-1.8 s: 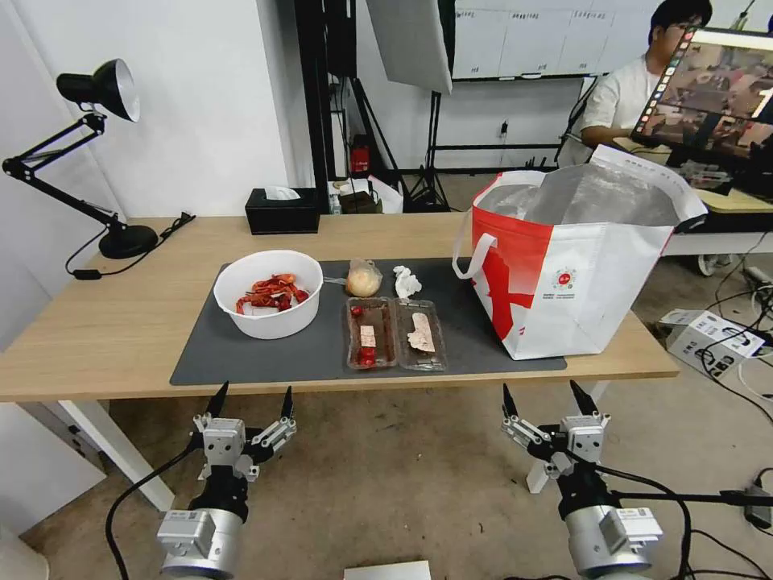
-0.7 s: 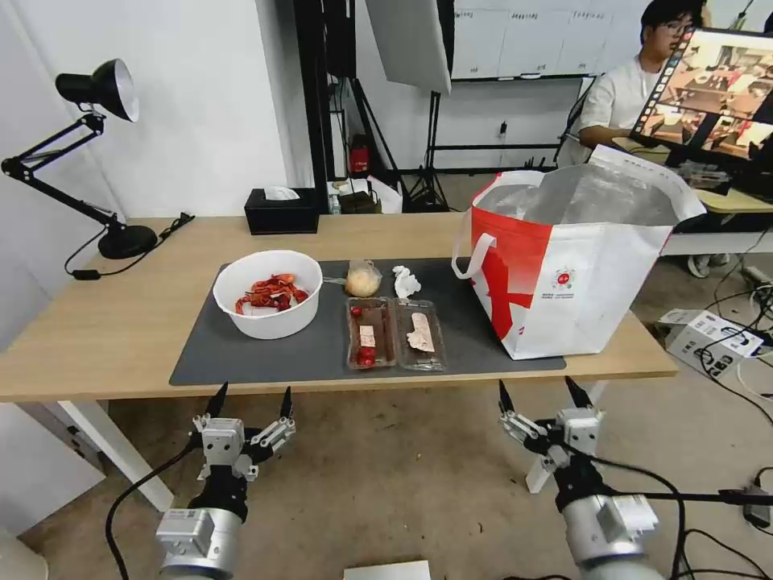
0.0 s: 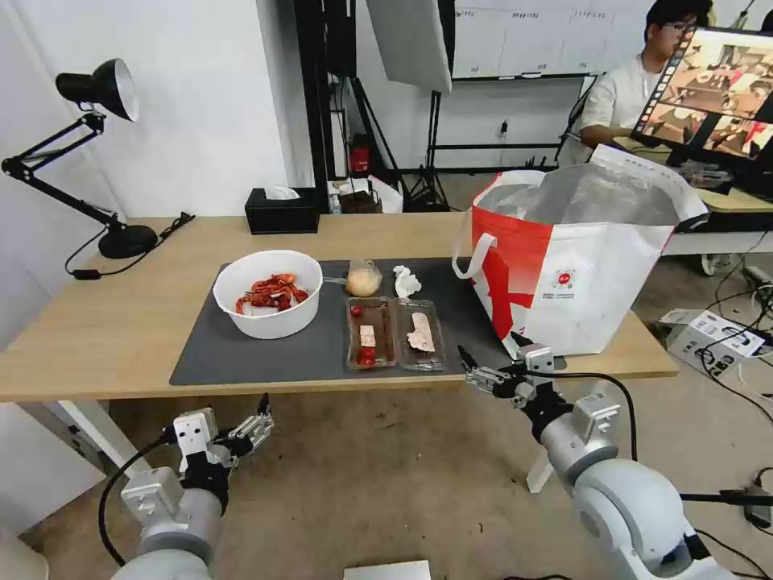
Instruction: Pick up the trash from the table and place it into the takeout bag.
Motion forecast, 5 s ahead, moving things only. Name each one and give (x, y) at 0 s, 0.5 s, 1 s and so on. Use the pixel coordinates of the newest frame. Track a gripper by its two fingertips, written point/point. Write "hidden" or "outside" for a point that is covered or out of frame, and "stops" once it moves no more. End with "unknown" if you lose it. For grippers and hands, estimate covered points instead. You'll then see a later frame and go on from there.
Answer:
robot's left gripper: (208, 410)/(268, 395) (216, 398)/(275, 387) (230, 387)/(289, 383) (228, 386)/(287, 383) (226, 388)/(285, 385) (223, 392)/(282, 388) (222, 394)/(281, 390) stops
robot's right gripper: (514, 336)/(461, 349) (507, 341)/(456, 351) (493, 347)/(458, 327) (477, 349)/(458, 316) (446, 369)/(437, 326) (432, 375)/(424, 332) (428, 375)/(421, 331) (424, 377)/(417, 332) (423, 376)/(416, 332) (421, 374)/(414, 330) (419, 369)/(411, 325)

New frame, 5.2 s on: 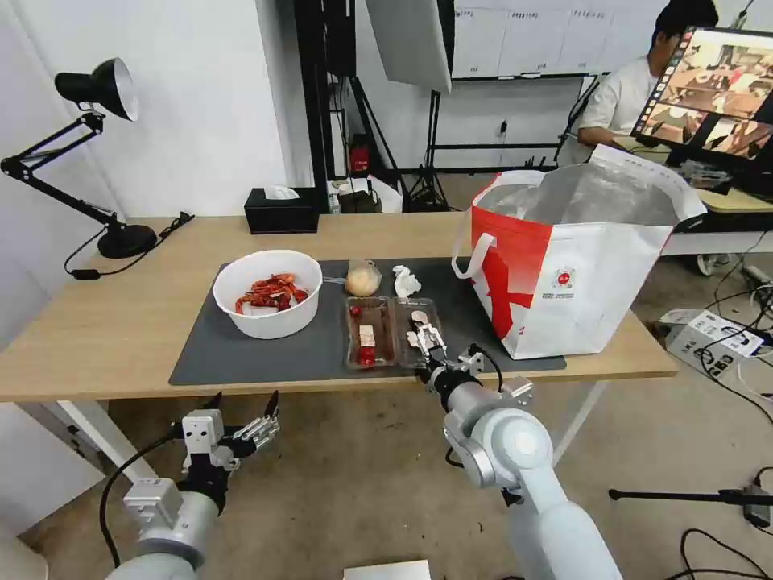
clear plastic clamshell food box: (395, 332) (390, 328) (385, 324) (380, 323) (374, 326) stops
robot's left gripper: (219, 396)/(278, 393) (217, 396)/(276, 393) (215, 393)/(274, 390) (211, 390)/(270, 388) (205, 392)/(266, 389) (200, 388)/(262, 385) stops
robot's right gripper: (417, 366)/(410, 323) (422, 350)/(411, 309) (434, 320)/(413, 287) (406, 325)/(386, 292) (377, 333)/(353, 300) (409, 311)/(378, 288) (447, 281)/(401, 290) (455, 292)/(410, 314) (465, 313)/(421, 334) (454, 314)/(411, 330) (390, 290)/(368, 300)

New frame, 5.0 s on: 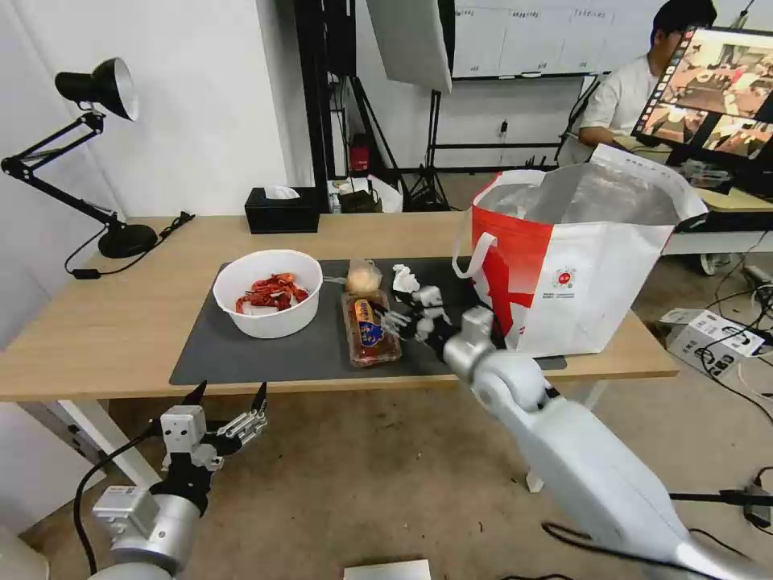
robot's left gripper: (203, 386)/(266, 385) (205, 386)/(267, 385) (207, 383)/(268, 384) (236, 365)/(291, 369) (280, 357)/(315, 351) (308, 341)/(334, 323) (333, 345)/(359, 325) (346, 349)/(373, 328) (355, 342)/(370, 329) (361, 336)/(362, 336) (360, 330)/(360, 330)
robot's right gripper: (390, 290)/(368, 300) (367, 293)/(366, 293) (368, 303)/(367, 303) (371, 307)/(371, 307) (362, 306)/(362, 306) (363, 305)/(363, 305) (371, 309)/(371, 309) (373, 309)/(372, 309) (373, 310)/(373, 310) (372, 311)/(372, 311) (383, 293)/(382, 293)

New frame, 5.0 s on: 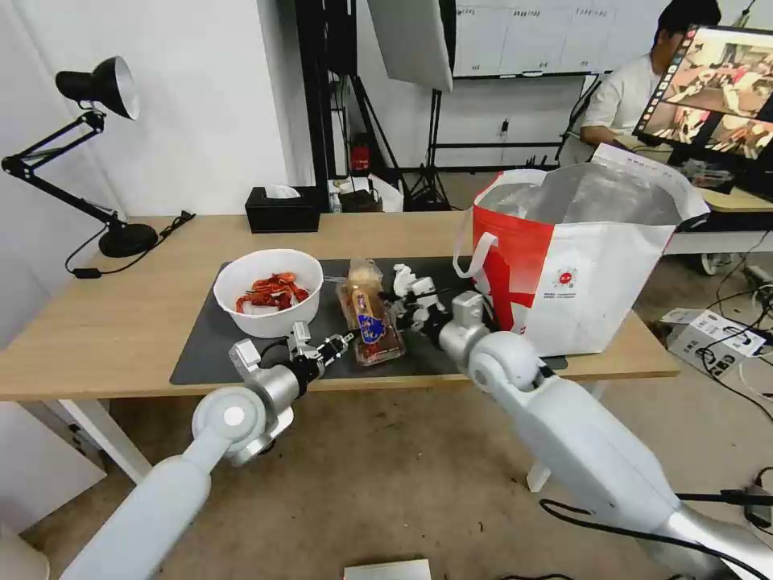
clear plastic clamshell food box: (370, 321) (397, 251) (424, 180) (487, 153) (561, 156) (575, 164) hidden hidden hidden hidden hidden
robot's left gripper: (360, 330)/(360, 330) (350, 293)/(350, 293) (375, 191)/(375, 191) (503, 137)/(503, 137) (553, 174)/(553, 174) (551, 179)/(566, 181) (506, 149)/(555, 151) (342, 229)/(391, 235) (286, 284)/(337, 295) (247, 330)/(302, 337) (234, 376)/(292, 381)
robot's right gripper: (383, 293)/(382, 293) (461, 285)/(438, 294) (495, 343)/(446, 360) (493, 362)/(442, 379) (491, 369)/(440, 386) (490, 370)/(439, 387) (489, 370)/(438, 386) (492, 358)/(440, 372) (494, 354)/(440, 368) (493, 355)/(437, 371) (491, 371)/(437, 386)

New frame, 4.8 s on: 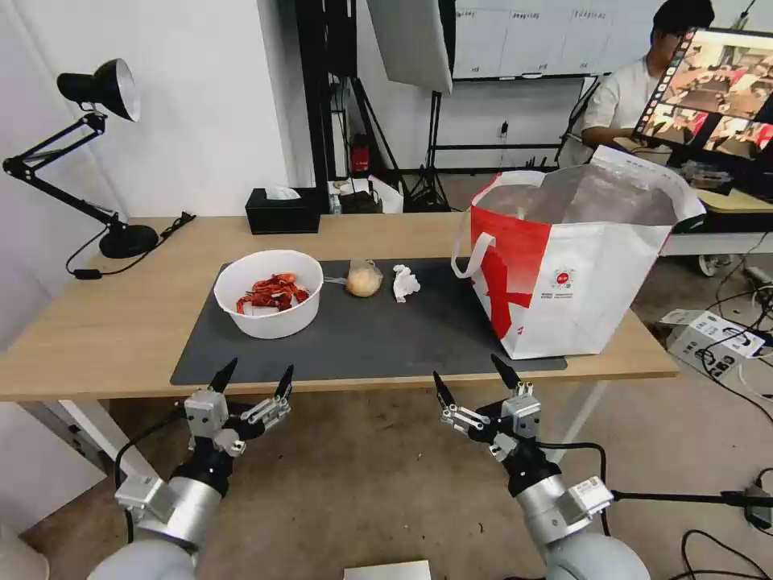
robot's left gripper: (234, 362)/(292, 368) (234, 381)/(292, 387) (236, 385)/(294, 391) (239, 386)/(296, 392) (243, 388)/(298, 394) (247, 386)/(301, 393) (242, 386)/(296, 392) (239, 386)/(292, 391) (243, 388)/(296, 395) stops
robot's right gripper: (492, 359)/(436, 375) (490, 377)/(436, 393) (489, 381)/(435, 397) (487, 382)/(434, 398) (481, 371)/(428, 389) (469, 307)/(419, 327) (437, 281)/(390, 291) (437, 272)/(394, 277) (433, 278)/(392, 284) (423, 279)/(383, 285) (419, 278)/(380, 284)

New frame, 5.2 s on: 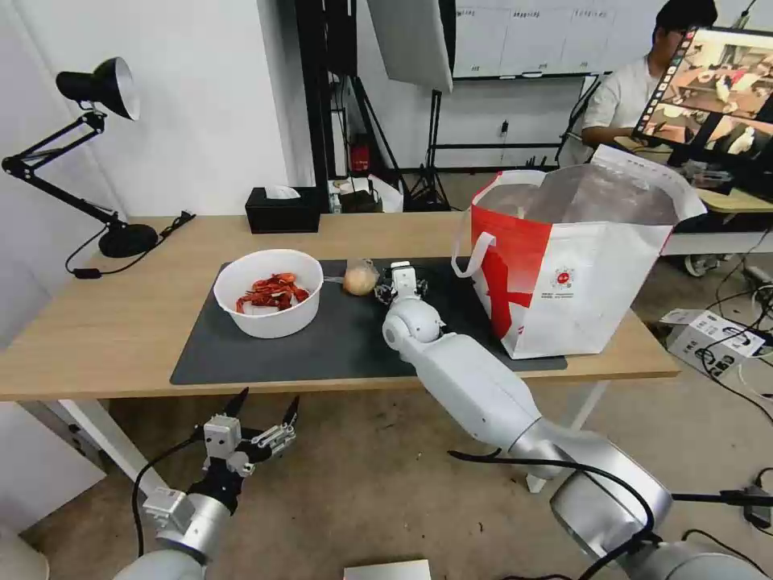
crumpled white tissue: hidden (405, 280) (409, 274) (430, 249) (461, 250) (506, 176) (563, 154) (579, 170) hidden hidden hidden
robot's right gripper: (417, 280)/(384, 285) (410, 287)/(395, 289) (407, 276)/(407, 276) (425, 254)/(424, 254) (465, 251)/(465, 251) (506, 180)/(505, 180) (564, 172)/(550, 175) (591, 168)/(541, 179) (587, 188)/(524, 193) (573, 203)/(514, 200) (549, 209)/(501, 183)

